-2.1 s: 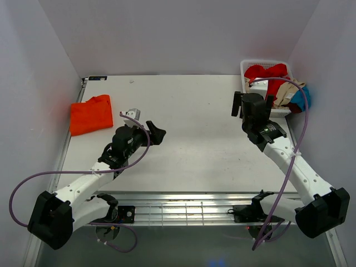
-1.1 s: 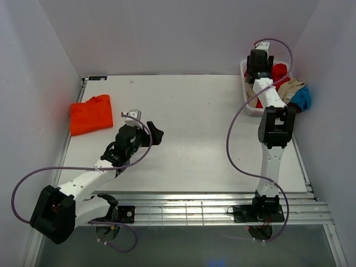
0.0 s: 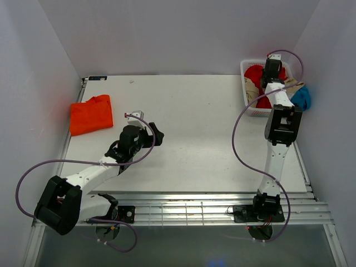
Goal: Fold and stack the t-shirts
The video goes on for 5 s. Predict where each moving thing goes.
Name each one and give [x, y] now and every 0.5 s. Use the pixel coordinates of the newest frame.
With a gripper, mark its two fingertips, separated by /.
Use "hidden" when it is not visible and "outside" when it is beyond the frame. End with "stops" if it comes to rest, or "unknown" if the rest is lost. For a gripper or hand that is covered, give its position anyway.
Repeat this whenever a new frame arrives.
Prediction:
red t-shirt: [266, 83] [264, 82] [259, 74] [214, 85] [213, 109] [159, 99] [162, 130] [214, 146] [217, 147] stops
robot's left gripper: [147, 135]/[163, 134] [147, 137]/[163, 136] [147, 138]/[162, 138] [141, 135]/[157, 134] [136, 132]/[152, 130] [133, 133]/[149, 130] [135, 133]/[151, 131] [142, 141]/[158, 139] [155, 131]/[169, 129] [162, 122]/[175, 122] [164, 122]/[177, 122]
robot's right gripper: [270, 83]/[271, 83] [276, 64]/[277, 64] [250, 47]/[250, 47] [213, 54]/[213, 54] [202, 88]/[203, 88] [157, 68]/[158, 68] [207, 101]/[208, 101] [232, 125]/[253, 126] [226, 135]/[241, 134] [217, 141]/[229, 140] [213, 141]/[225, 139]

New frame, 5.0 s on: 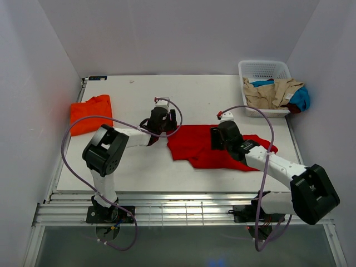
red t-shirt: [217, 147] [217, 147] [217, 147] [217, 147] [216, 146] [213, 142] [203, 131] [201, 122] [222, 123] [211, 123] [209, 126]
robot's left gripper: [164, 122]/[177, 123] [163, 127]/[175, 127] [165, 125]/[173, 125] [165, 125]/[172, 125] [167, 125]/[168, 125] [163, 118]/[164, 118] [148, 99]/[149, 99] [109, 90]/[111, 89] [100, 91]/[101, 91] [104, 88]/[105, 89] [116, 79]/[117, 79]
robot's right gripper: [213, 141]/[225, 139] [204, 125]/[215, 123] [197, 124]/[208, 121] [197, 128]/[204, 126] [202, 126]/[203, 126] [217, 104]/[219, 104] [246, 93]/[248, 93] [291, 70]/[293, 70] outside [330, 43]/[332, 44] [279, 41]/[281, 41]

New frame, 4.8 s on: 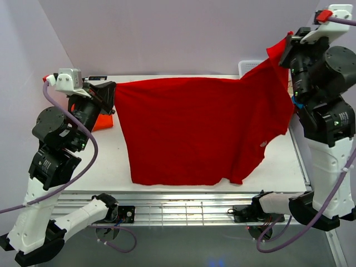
red t-shirt: [205, 123] [215, 128] [217, 142] [201, 165] [192, 151] [186, 147] [185, 146] [185, 146] [185, 146] [185, 140] [186, 134]
robot's left gripper: [113, 82]/[114, 82] [102, 77]/[103, 77] [39, 113]/[39, 114] [84, 90]/[85, 91] [132, 94]/[133, 94] [118, 88]/[135, 85] [177, 88]/[177, 88] [175, 125]/[175, 125] [143, 132]/[143, 132] [137, 129]/[137, 129] [137, 117]/[137, 117]
robot's right gripper: [291, 35]/[293, 35] [291, 37]/[293, 37] outside [309, 44]/[311, 43] [223, 59]/[224, 59] [210, 67]/[227, 64] [220, 74]/[220, 74] [225, 104]/[225, 104] [224, 119]/[224, 119] [223, 120]/[224, 120] [223, 110]/[223, 110]

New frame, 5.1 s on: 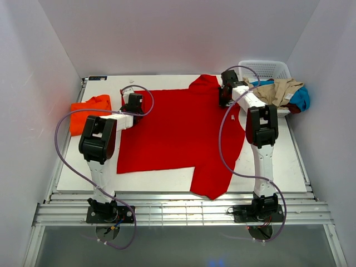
robot's left gripper: [137, 115]/[137, 115] [136, 113]/[136, 113] [146, 103]/[146, 103] [154, 124]/[154, 124] [149, 137]/[149, 137] [144, 137]/[144, 137] [141, 121]/[143, 121] [135, 105]/[137, 104] [130, 104]/[133, 102] [128, 100]/[133, 98] [126, 99]/[131, 97]
robot's right gripper: [222, 107]/[223, 107] [218, 104]/[221, 104] [214, 114]/[218, 113] [214, 142]/[216, 141] [213, 148]/[214, 148] [212, 155]/[212, 155] [205, 138]/[213, 137] [216, 90]/[221, 90] [221, 82]/[224, 82] [214, 85]/[217, 86] [213, 83]/[217, 84]

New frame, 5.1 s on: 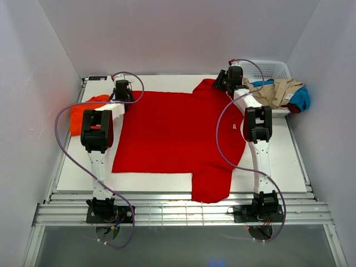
robot's left gripper: [125, 99]/[130, 97] [124, 99]/[129, 97] [122, 100]/[127, 98] [115, 86]/[120, 83] [120, 89]/[126, 85] [122, 92]/[129, 88] [124, 91]/[131, 89] [129, 91]/[132, 90] [129, 89]/[130, 89] [130, 91]/[130, 91] [130, 95]/[130, 95]
robot's right gripper: [214, 83]/[217, 84] [214, 82]/[219, 83] [215, 83]/[218, 84] [216, 84]/[216, 84] [215, 84]/[215, 84] [214, 85]/[214, 85] [214, 86]/[214, 86] [214, 86]/[214, 86] [214, 86]/[214, 86] [216, 73]/[217, 73] [218, 90]/[218, 90]

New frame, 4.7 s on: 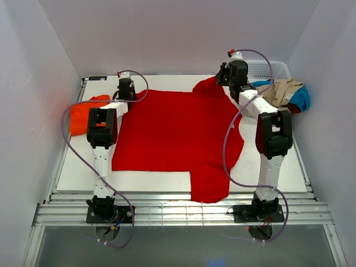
red t-shirt: [182, 136] [181, 137] [181, 140] [181, 143] [180, 145] stops
robot's left gripper: [131, 94]/[131, 94] [127, 91]/[127, 91] [125, 102]/[125, 102] [119, 105]/[119, 105] [115, 105]/[115, 105] [115, 109]/[115, 109] [115, 118]/[118, 117] [107, 113]/[116, 108] [115, 116]/[122, 113] [118, 115]/[129, 110] [127, 121]/[139, 117]
robot's right gripper: [217, 75]/[217, 75] [220, 92]/[220, 92] [221, 101]/[221, 101] [227, 104]/[228, 104] [230, 112]/[231, 112] [234, 114]/[234, 114] [237, 126]/[237, 126] [239, 131]/[239, 131] [239, 131]/[239, 131] stops

